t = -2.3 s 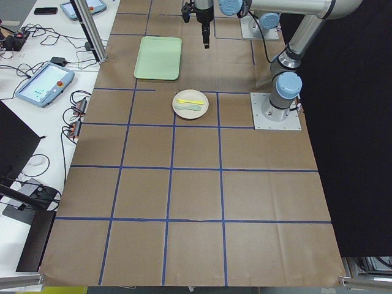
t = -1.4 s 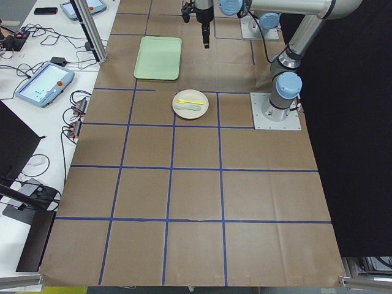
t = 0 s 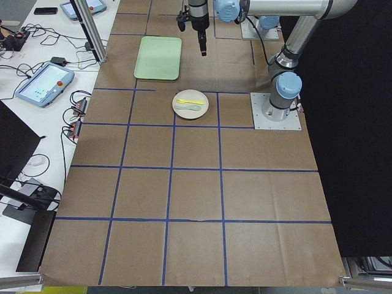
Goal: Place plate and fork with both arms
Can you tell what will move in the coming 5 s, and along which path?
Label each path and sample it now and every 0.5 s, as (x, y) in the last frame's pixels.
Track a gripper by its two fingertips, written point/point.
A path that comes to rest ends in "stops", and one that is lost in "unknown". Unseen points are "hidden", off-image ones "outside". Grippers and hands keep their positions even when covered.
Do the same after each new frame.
round white plate: (190, 104) (190, 104) (190, 104) (190, 104) (190, 104) (190, 104) (190, 103) (190, 103) (189, 99) (184, 90) (176, 78)
yellow plastic fork: (189, 102) (189, 102) (189, 102) (189, 102) (189, 102) (189, 101) (189, 101) (189, 100) (188, 96) (183, 87) (176, 75)
pale green spoon: (189, 108) (189, 108) (189, 108) (189, 108) (189, 108) (189, 107) (189, 107) (189, 106) (188, 102) (183, 93) (176, 81)
robot's left gripper: (203, 57)/(202, 46) (201, 73)/(201, 60) (195, 96)/(197, 82) (192, 112)/(195, 97) (188, 122)/(191, 107) (184, 125)/(187, 111) (186, 122)/(189, 111) (188, 117)/(188, 115) (187, 114)/(187, 113) (184, 103)/(184, 103) (173, 85)/(173, 84)

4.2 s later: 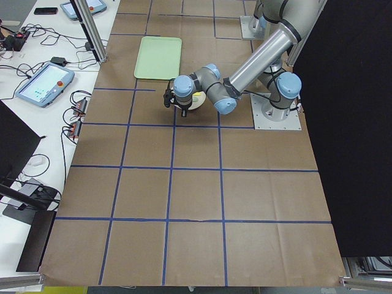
round white plate: (188, 97) (180, 85) (172, 73) (155, 56) stops
yellow plastic fork: (187, 93) (180, 81) (172, 70) hidden hidden hidden hidden hidden (155, 55) stops
pale green spoon: (187, 99) (180, 87) (172, 75) hidden hidden hidden hidden hidden (154, 59) stops
robot's left gripper: (186, 110)/(186, 109) (180, 95)/(180, 94) (165, 77)/(165, 76) (151, 66)/(151, 65) (149, 67)/(149, 67) (150, 67)/(150, 67) (154, 68)/(154, 67) (154, 67)/(155, 58) (169, 59)/(170, 46) (194, 59)/(193, 46) (205, 57)/(206, 44)

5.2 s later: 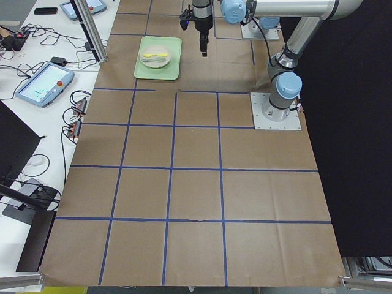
robot's left gripper: (204, 57)/(207, 45) (204, 57)/(208, 45) (202, 55)/(206, 43) (201, 53)/(206, 41) stops
robot's right gripper: outside (169, 10)/(170, 1) (158, 30)/(160, 21) (154, 43)/(156, 34) (154, 50)/(156, 42) (155, 53)/(156, 47) (156, 54)/(157, 50) stops

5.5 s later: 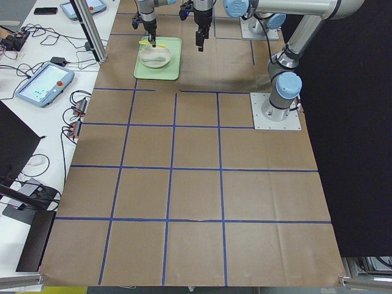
yellow plastic fork: (152, 44) (154, 35) (156, 37) (159, 38) stops
robot's right gripper: (154, 45)/(154, 44) (156, 35)/(156, 34) (159, 34)/(159, 33) (161, 41)/(161, 40) (160, 42)/(161, 39) (158, 36)/(160, 28) (165, 20)/(165, 11) (183, 5)/outside outside stops

